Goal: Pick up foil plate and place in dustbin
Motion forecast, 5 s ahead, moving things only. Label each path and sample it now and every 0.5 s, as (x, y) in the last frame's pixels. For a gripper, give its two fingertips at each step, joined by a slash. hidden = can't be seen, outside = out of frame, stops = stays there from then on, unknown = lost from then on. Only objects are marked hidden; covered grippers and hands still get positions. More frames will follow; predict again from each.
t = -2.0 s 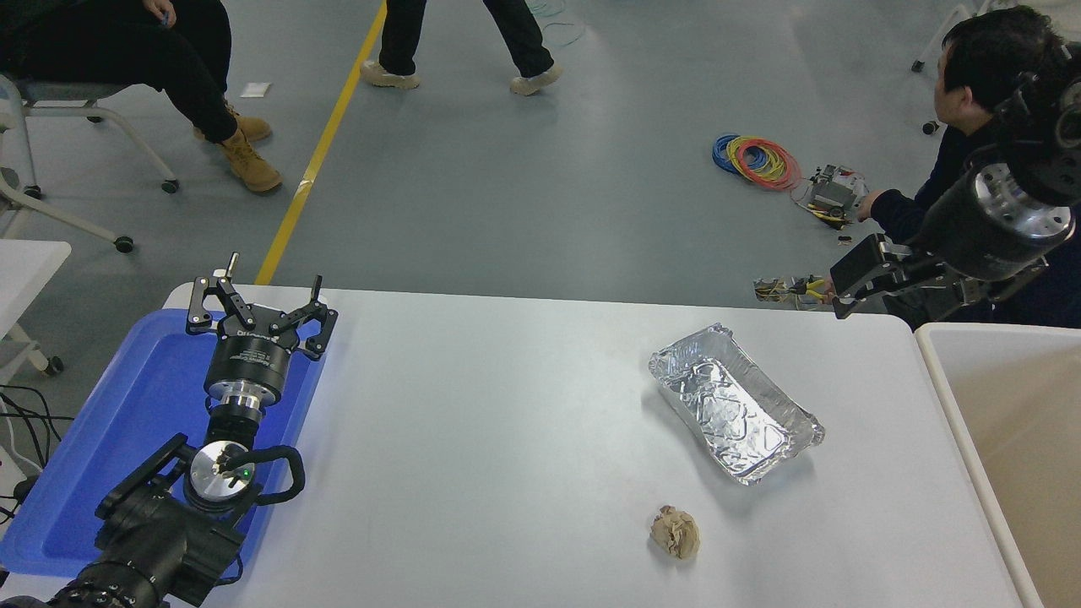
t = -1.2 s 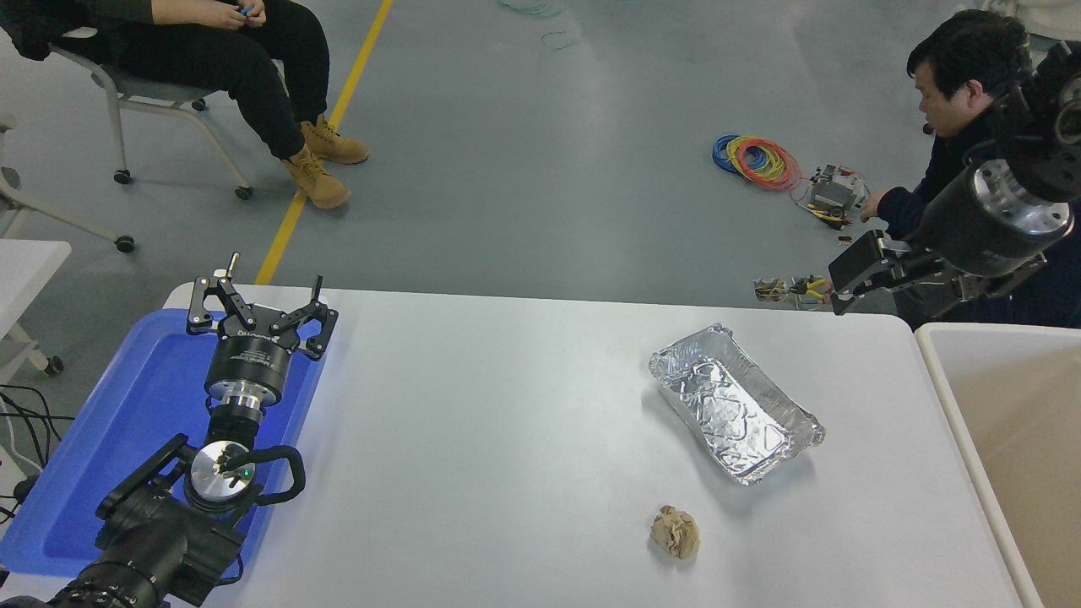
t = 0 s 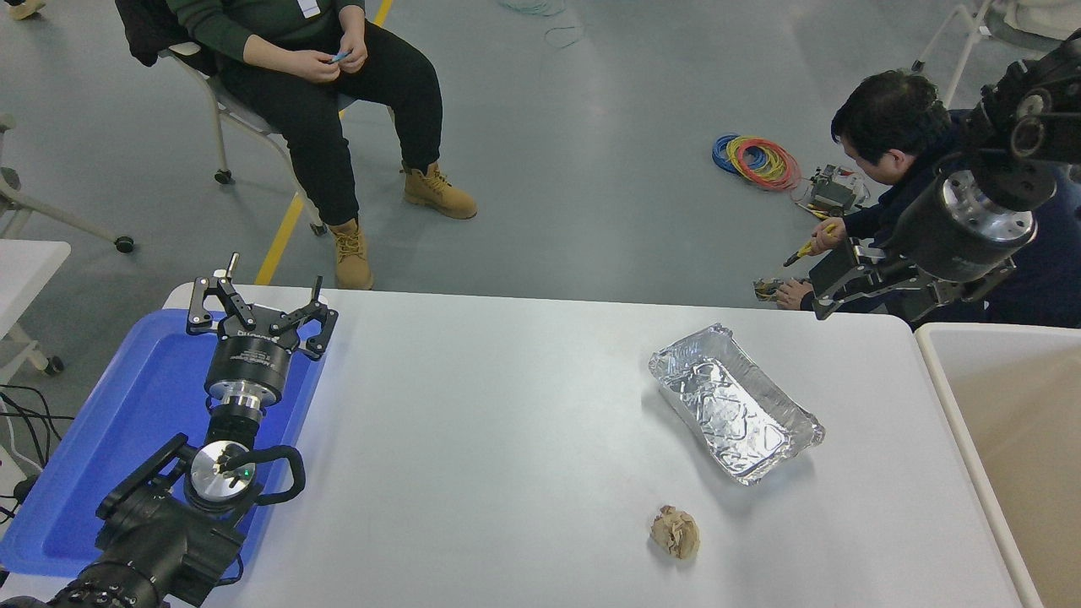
silver foil tray: (735, 404) (735, 404) (735, 404) (735, 404) (735, 404) (735, 404) (735, 404) (704, 415) (709, 401) (748, 357) (798, 293)
robot's right gripper: (824, 310)/(908, 312) (819, 308)/(901, 320) (813, 354)/(887, 378) (830, 392)/(900, 423) (810, 405)/(868, 450) (782, 439)/(831, 480) (771, 455)/(794, 473) (765, 460)/(765, 460) (765, 449)/(765, 449) (818, 394)/(818, 394) (879, 326)/(879, 326)

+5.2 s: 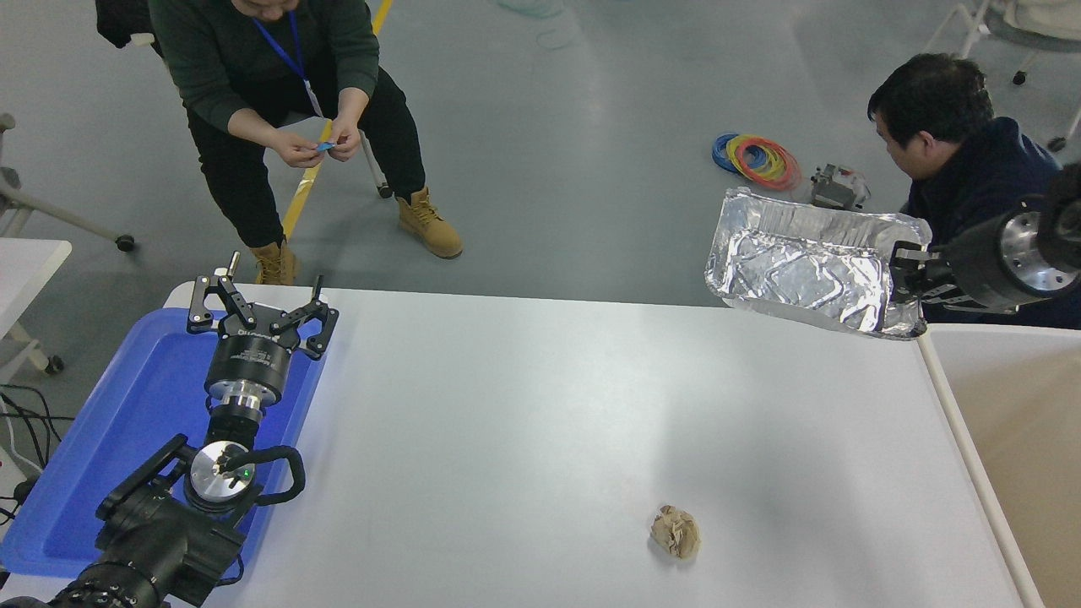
silver foil tray: (817, 265) (841, 235) (863, 231) (936, 236) (1041, 249) (1077, 298) (1078, 364) (1072, 412) (1059, 457) hidden hidden
robot's right gripper: (901, 294)/(901, 294) (939, 257)/(939, 257) (945, 255)/(945, 255) (1037, 256)/(1037, 256) outside outside outside outside outside outside outside

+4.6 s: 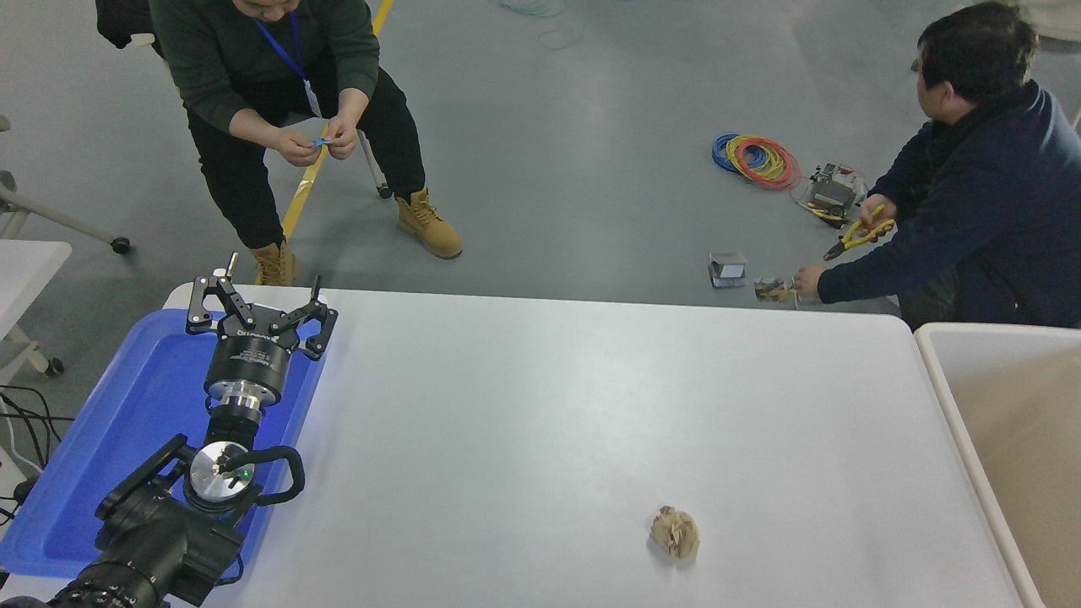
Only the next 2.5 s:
robot's right gripper: outside outside (996, 141)/outside (858, 138)/(943, 147) (806, 269)/(889, 275) (805, 357)/(892, 359)

